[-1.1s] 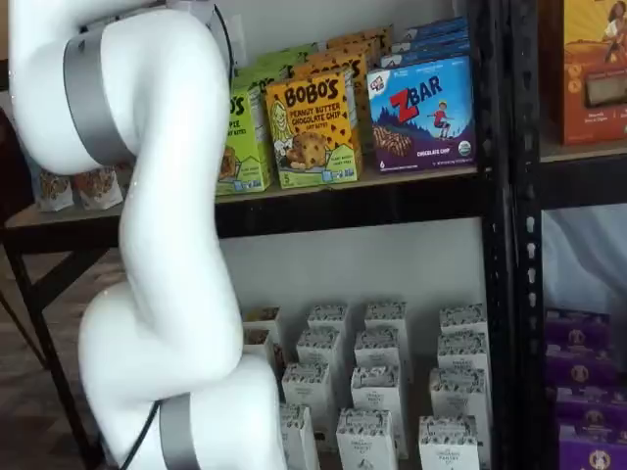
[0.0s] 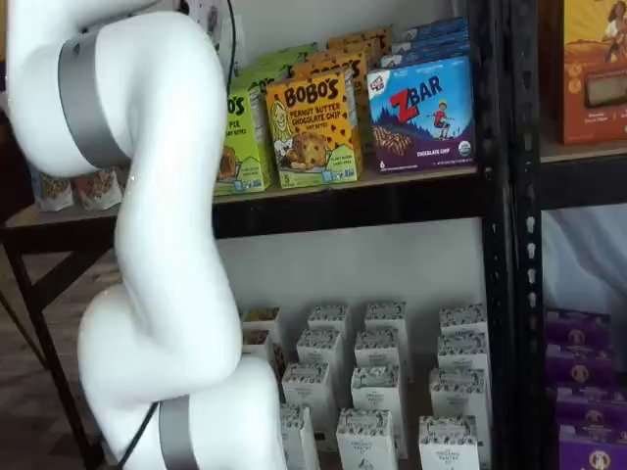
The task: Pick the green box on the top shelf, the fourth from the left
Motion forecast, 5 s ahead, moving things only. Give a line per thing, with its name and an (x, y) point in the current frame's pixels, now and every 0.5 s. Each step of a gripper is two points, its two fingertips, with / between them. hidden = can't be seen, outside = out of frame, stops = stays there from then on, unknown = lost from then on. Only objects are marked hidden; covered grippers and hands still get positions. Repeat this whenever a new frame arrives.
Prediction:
robot gripper: (200, 98)/(216, 82) (213, 107)/(228, 91) (224, 115)/(237, 100) (227, 121)/(240, 106) (226, 123)/(238, 109) (226, 122)/(236, 112) (226, 120)/(234, 113) (226, 119)/(234, 113) (226, 119)/(233, 112) (224, 116)/(232, 109) (218, 110)/(227, 103)

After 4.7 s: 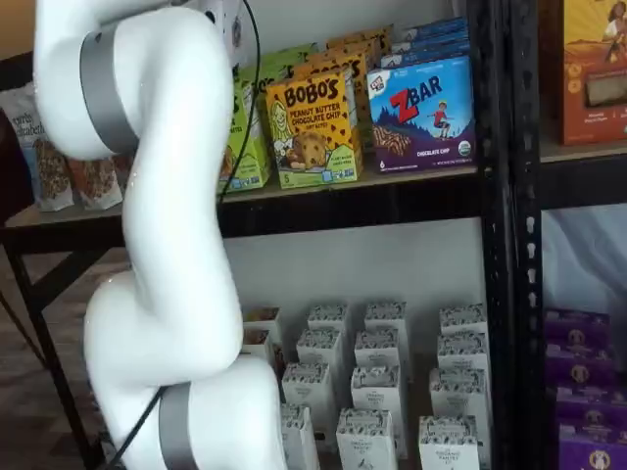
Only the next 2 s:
green Bobo's apple pie box: (223, 135) (218, 131) (214, 130) (212, 143) (209, 169)
robot gripper: (222, 114)/(231, 107) (215, 108)/(225, 101) (209, 105)/(219, 98) (206, 118)/(217, 110) (203, 143)/(215, 133)

